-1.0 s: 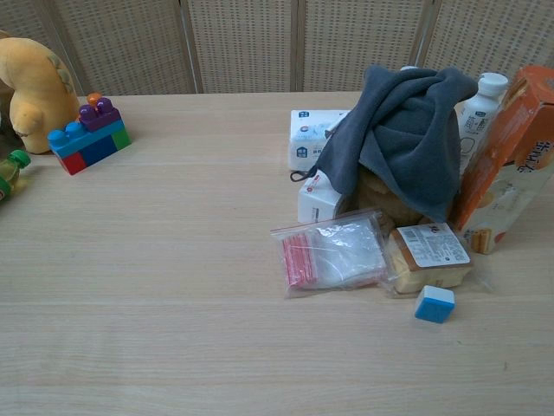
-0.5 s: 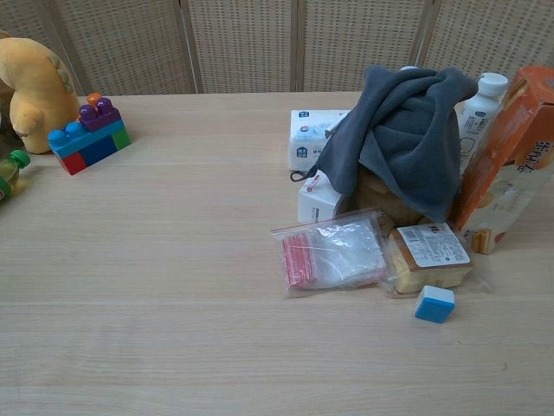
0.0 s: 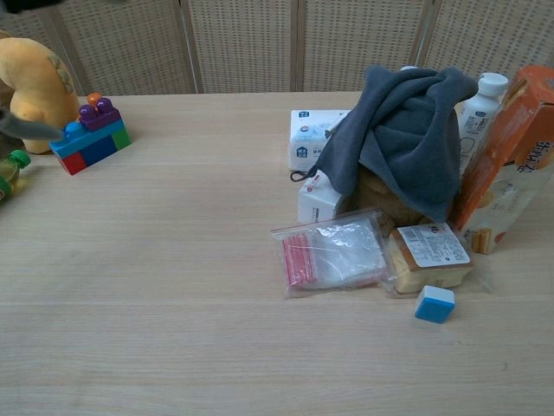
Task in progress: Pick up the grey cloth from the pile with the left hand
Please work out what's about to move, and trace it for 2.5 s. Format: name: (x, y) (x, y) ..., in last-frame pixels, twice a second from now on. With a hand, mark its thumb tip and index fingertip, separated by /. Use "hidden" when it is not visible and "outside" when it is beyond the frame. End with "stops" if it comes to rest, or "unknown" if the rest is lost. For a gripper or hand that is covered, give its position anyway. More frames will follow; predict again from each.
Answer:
grey cloth: (400, 137) (400, 137) (400, 137) (385, 149) (383, 100) (357, 13)
left robot hand: (61, 135)/(119, 0) (297, 127)/(389, 18) (347, 146)/(428, 55) (351, 149)/(387, 95) (368, 107)/(401, 49) outside

